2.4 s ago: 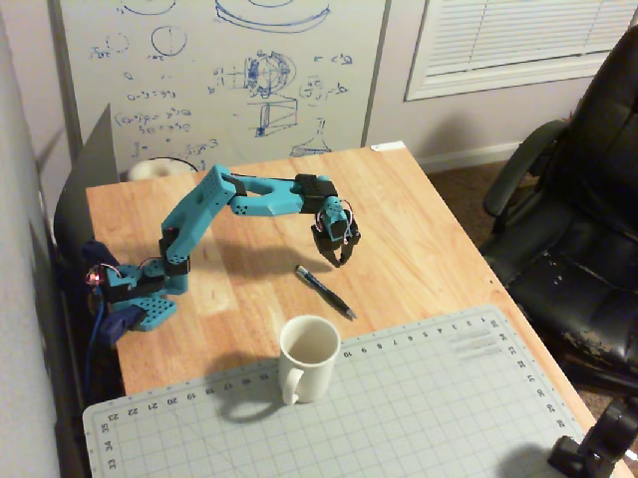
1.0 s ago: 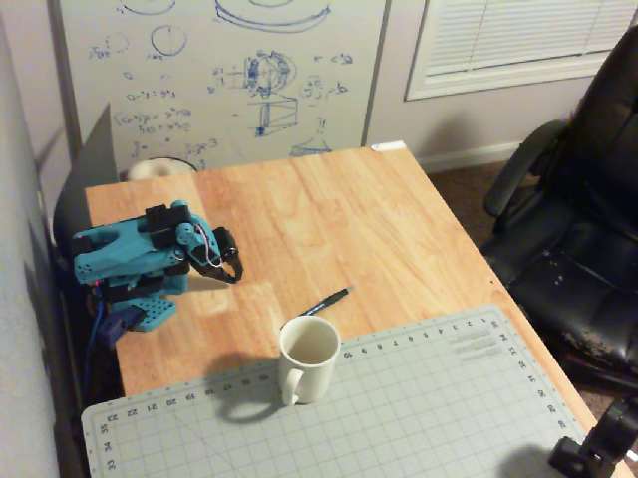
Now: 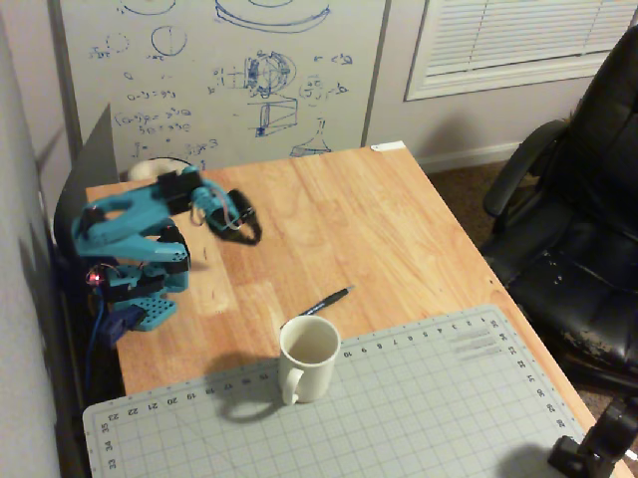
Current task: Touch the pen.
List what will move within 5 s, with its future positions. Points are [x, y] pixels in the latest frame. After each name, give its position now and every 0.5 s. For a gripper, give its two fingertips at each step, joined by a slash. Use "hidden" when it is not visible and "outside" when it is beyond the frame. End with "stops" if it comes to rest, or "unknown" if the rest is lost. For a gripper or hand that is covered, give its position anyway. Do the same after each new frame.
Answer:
black robot gripper: [254, 244]/[259, 241] [291, 242]/[295, 239] [294, 248]/[299, 245] [301, 231]/[305, 228] [308, 209]/[312, 205] [316, 222]/[320, 218] [327, 242]/[332, 240] [333, 235]/[337, 233] [333, 233]/[337, 230] [333, 247]/[338, 244] [335, 261]/[340, 259]

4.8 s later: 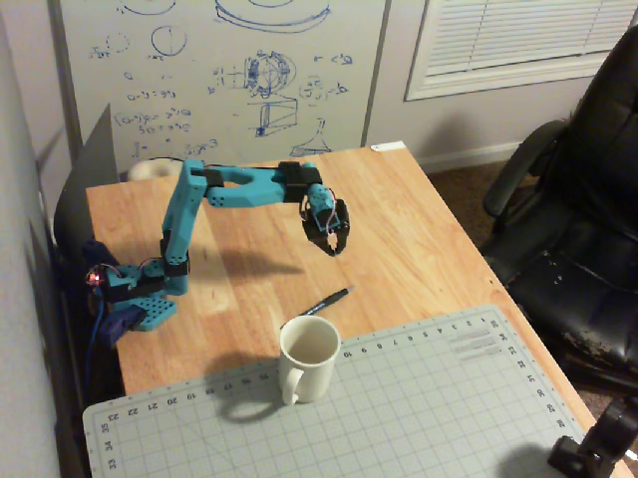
black robot gripper: [333, 255]/[338, 253] [333, 260]/[338, 258] [332, 242]/[338, 240] [343, 211]/[348, 209] [357, 222]/[362, 219] [342, 270]/[348, 268] [340, 285]/[345, 285] [341, 288]/[346, 288] stops

